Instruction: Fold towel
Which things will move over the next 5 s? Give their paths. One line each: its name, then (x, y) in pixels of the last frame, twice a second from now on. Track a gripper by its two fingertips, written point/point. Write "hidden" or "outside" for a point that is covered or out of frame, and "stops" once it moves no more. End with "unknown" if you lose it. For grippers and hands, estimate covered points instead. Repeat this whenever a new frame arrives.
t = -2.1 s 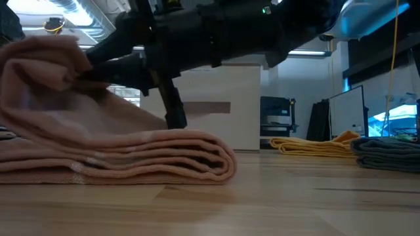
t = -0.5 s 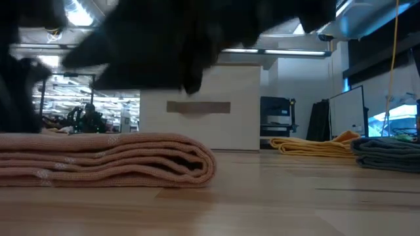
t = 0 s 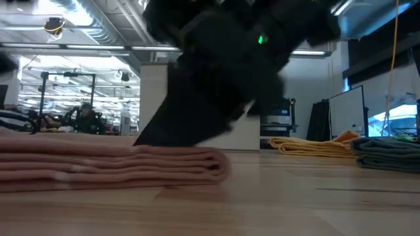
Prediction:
pink towel: (98, 163) (102, 163) (102, 167) (102, 168) (102, 168) (102, 168) (94, 168) (96, 173) (99, 170) (85, 150) (85, 150)
robot's left gripper: outside (75, 141)/(66, 143) (37, 139)/(18, 126) (96, 110)/(89, 101) (86, 135)/(78, 132) (150, 107)/(147, 103) (169, 142)/(160, 140) (141, 156)/(130, 151) (111, 153)/(110, 153) (118, 140)/(117, 143) (145, 94)/(145, 92)
robot's right gripper: (127, 161)/(137, 152) (124, 77)/(141, 90) (228, 119)/(215, 113) (224, 89)/(222, 96) (197, 118)/(204, 128) (235, 112)/(236, 116) (225, 171)/(224, 164) (236, 183)/(227, 168) (285, 91)/(271, 83) (298, 93)/(288, 82) (302, 100)/(290, 91)

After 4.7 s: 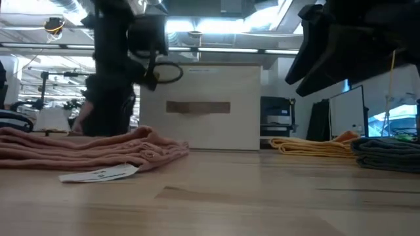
pink towel: (85, 150) (85, 150) (85, 150) (85, 150) (85, 150) (85, 150) (85, 150) (85, 150) (89, 151) (105, 153) (134, 159)
dark gray towel: (395, 155) (395, 155) (393, 155) (366, 160) (349, 162) (346, 163) (346, 163) (347, 163) (337, 158) (312, 144) (191, 111)
robot's left gripper: (118, 133)/(116, 135) (159, 70)/(161, 64) (143, 60)/(141, 48) (162, 66)/(160, 55) (173, 83)/(171, 72) (135, 91)/(128, 79) (130, 79)/(124, 64) (123, 76)/(117, 59) (103, 104)/(98, 101) (96, 158)/(93, 164) (126, 141)/(124, 138)
robot's right gripper: (298, 93)/(288, 82) (358, 113)/(340, 107) outside outside/(383, 182) (412, 14)/(353, 35) (303, 108)/(294, 111) (305, 147)/(298, 152) (314, 160)/(306, 165) (314, 156)/(314, 156) (266, 84)/(266, 84) (227, 21)/(227, 21)

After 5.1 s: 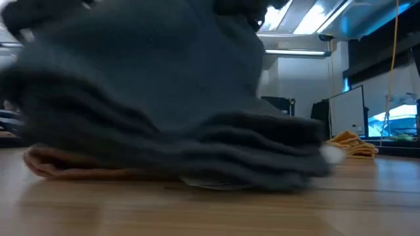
dark gray towel: (164, 104) (150, 119) (144, 123) (139, 128) (139, 132) stops
yellow towel: (324, 147) (324, 147) (324, 147) (324, 147) (324, 147) (324, 147) (326, 147) (337, 149) (349, 156) stops
robot's left gripper: (111, 129)/(106, 124) (73, 57)/(67, 42) (77, 64)/(71, 53) (78, 64)/(72, 53) (81, 60)/(72, 47) (130, 85)/(129, 75) (129, 110)/(128, 107) (129, 109)/(128, 106) (127, 110)/(125, 106) (118, 114)/(115, 108) (118, 114)/(115, 108)
robot's right gripper: (219, 11)/(218, 11) (193, 52)/(193, 53) (177, 78)/(177, 78) (177, 94)/(178, 94) (170, 95)/(174, 95) (282, 63)/(276, 66) (309, 130)/(311, 126) (328, 156)/(326, 155) (373, 106)/(352, 120) (320, 104)/(315, 108) (311, 137)/(310, 147)

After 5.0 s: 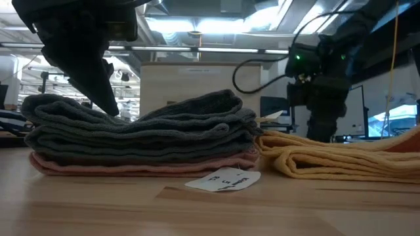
pink towel: (143, 161) (143, 161) (143, 161) (143, 161) (143, 161) (143, 161) (143, 161) (143, 161) (144, 161) (150, 160) (153, 159)
dark gray towel: (139, 132) (139, 132) (139, 132) (138, 132) (138, 132) (138, 134) (138, 136) (139, 139) (140, 142) (149, 140) (152, 140)
yellow towel: (351, 158) (352, 159) (352, 160) (347, 144) (285, 118) (190, 95) (132, 85) (134, 94) (136, 102) (148, 101) (149, 105)
robot's left gripper: (118, 114)/(115, 108) (117, 114)/(114, 108) (117, 114)/(114, 108) (115, 114)/(112, 107) (117, 114)/(114, 107) (110, 91)/(107, 83) (79, 64)/(75, 54) (89, 64)/(85, 56) (91, 64)/(87, 56) (91, 64)/(88, 56) (96, 62)/(94, 53)
robot's right gripper: (311, 137)/(310, 147) (318, 147)/(312, 161) (310, 162)/(310, 163) (320, 102)/(318, 103) outside outside outside (178, 10)/(177, 11) (171, 86)/(170, 86) (170, 103)/(169, 103) (177, 101)/(175, 95)

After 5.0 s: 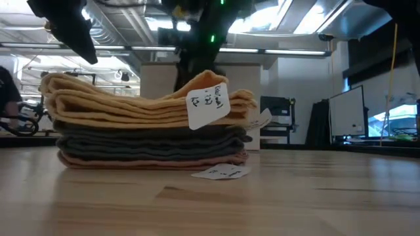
robot's left gripper: (96, 62)/(94, 53) (117, 48)/(114, 39) (148, 30)/(143, 21) (153, 23)/(152, 18) (130, 25)/(129, 24) (122, 56)/(122, 55) (113, 48)/(113, 48) (104, 44)/(104, 44) stops
robot's right gripper: (177, 101)/(175, 95) (237, 40)/(230, 44) outside/(266, 10) (297, 7)/(290, 22) (327, 31)/(326, 32) (339, 51)/(338, 51) (342, 58)/(342, 58) (349, 44)/(349, 45) (347, 47)/(346, 48) stops

